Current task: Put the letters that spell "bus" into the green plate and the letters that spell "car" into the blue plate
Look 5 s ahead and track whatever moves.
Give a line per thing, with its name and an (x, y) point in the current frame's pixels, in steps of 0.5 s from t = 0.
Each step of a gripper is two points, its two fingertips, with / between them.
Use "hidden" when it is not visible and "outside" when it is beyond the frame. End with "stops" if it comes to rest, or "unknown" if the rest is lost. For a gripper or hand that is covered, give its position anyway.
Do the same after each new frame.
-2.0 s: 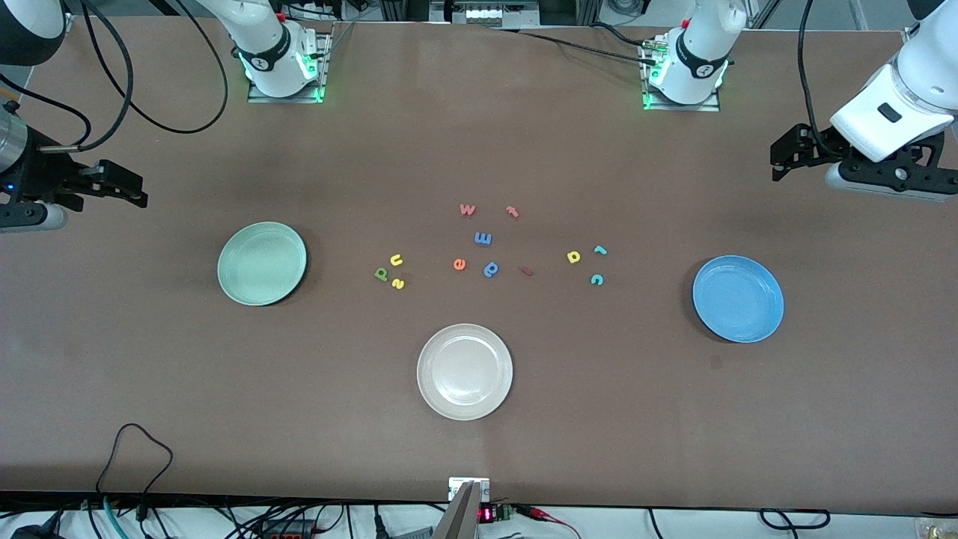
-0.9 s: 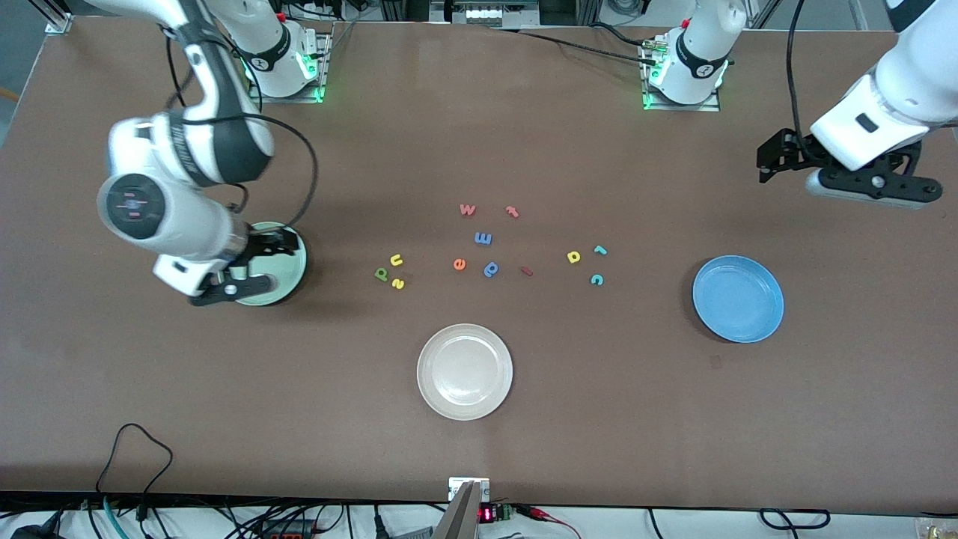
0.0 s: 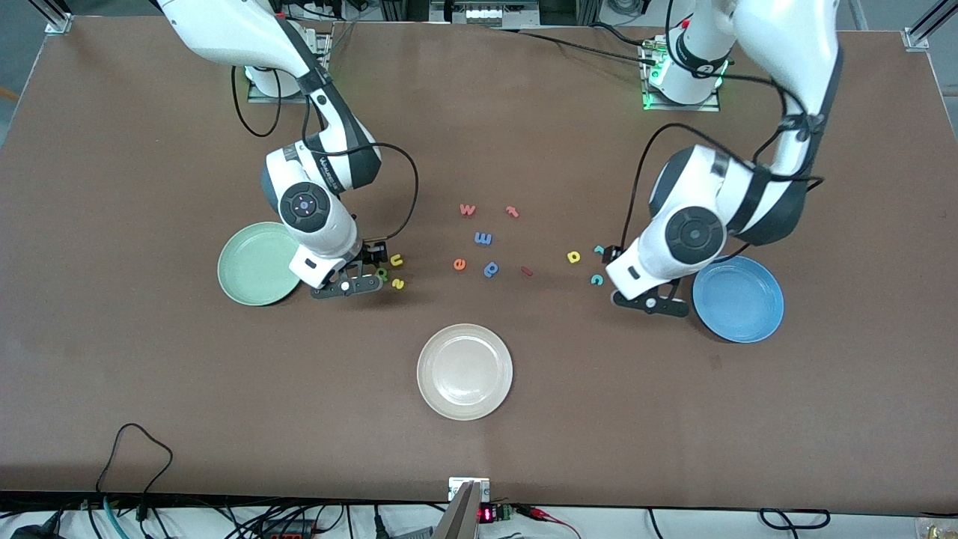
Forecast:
teal letter c: (596, 279) hidden hidden hidden hidden hidden hidden hidden hidden (704, 298) (704, 298)
robot's left gripper: (616, 263)/(661, 270) (582, 278)/(621, 284) (581, 272)/(608, 277) (589, 277)/(601, 280) (590, 280)/(601, 283) (621, 280)/(632, 282) (703, 279)/(716, 281) (719, 283)/(736, 285) (674, 270)/(717, 274) (604, 252)/(640, 235) (592, 246)/(613, 234)
robot's right gripper: (345, 270)/(377, 265) (355, 274)/(383, 266) (365, 282)/(390, 269) (371, 285)/(395, 271) (370, 286)/(393, 271) (377, 283)/(387, 276) (373, 286)/(383, 279) (281, 283)/(293, 278) (256, 261)/(268, 258) (239, 267)/(272, 259) (288, 276)/(323, 273)

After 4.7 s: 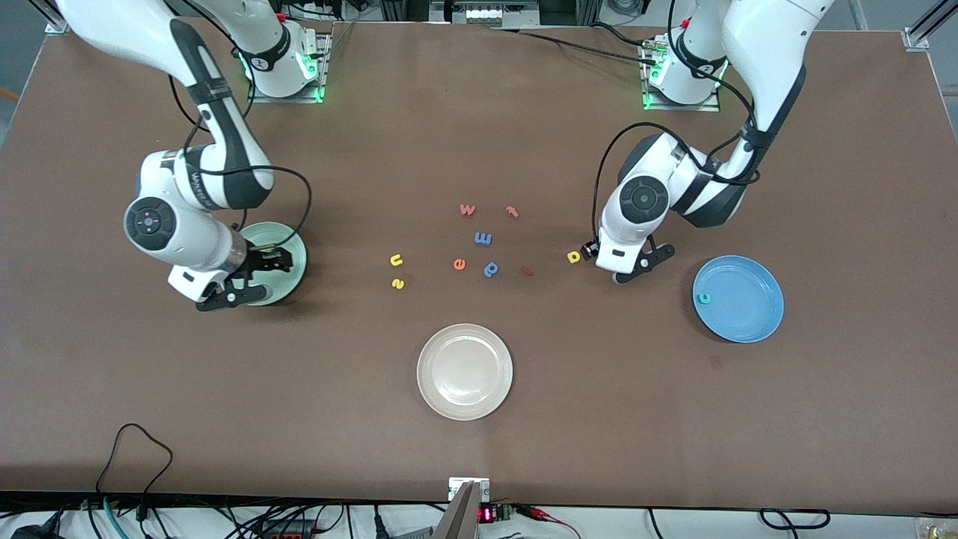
robot's left gripper: (593, 252)/(624, 235) (593, 247)/(607, 239) (590, 251)/(603, 243) (596, 253)/(604, 248) (608, 252)/(615, 248) (676, 264)/(684, 261) (733, 277)/(742, 275) (704, 277)/(740, 271) (608, 261)/(648, 251) (559, 259)/(586, 255) (564, 258)/(585, 256)
robot's right gripper: (253, 275)/(287, 268) (312, 275)/(346, 274) (359, 280)/(391, 284) (371, 282)/(398, 285) (381, 280)/(407, 284) (382, 282)/(407, 286) (385, 282)/(409, 287) (388, 281)/(410, 286) (393, 284)/(404, 286) (381, 291)/(392, 293) (280, 278)/(292, 277)

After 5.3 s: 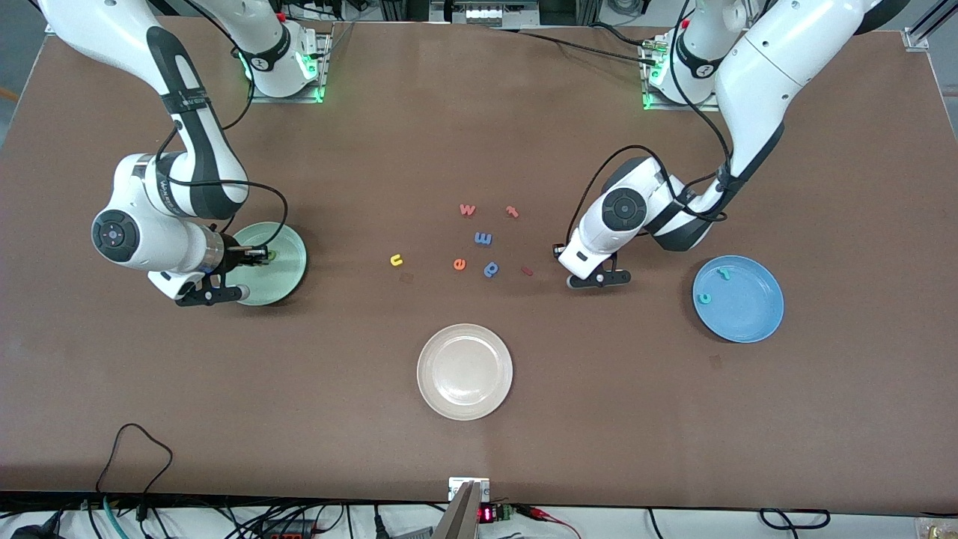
yellow letter u: (397, 259) (397, 259) (397, 259) (397, 259) (397, 259) hidden hidden hidden hidden hidden (274, 262)
robot's left gripper: (568, 259)/(584, 257) (588, 258)/(599, 257) (666, 258)/(679, 258) (728, 279)/(742, 279) (719, 282)/(756, 284) (714, 265)/(764, 263) (768, 226)/(826, 226) (783, 188)/(844, 187) (770, 185)/(831, 187) stops
robot's right gripper: (255, 260)/(267, 259) (246, 253)/(276, 249) (246, 256)/(287, 247) (329, 254)/(369, 247) (371, 261)/(409, 251) (383, 265)/(411, 256) (386, 264)/(408, 257) (392, 264)/(403, 260) (339, 272)/(351, 269) (267, 258)/(278, 256) (236, 261)/(273, 257)

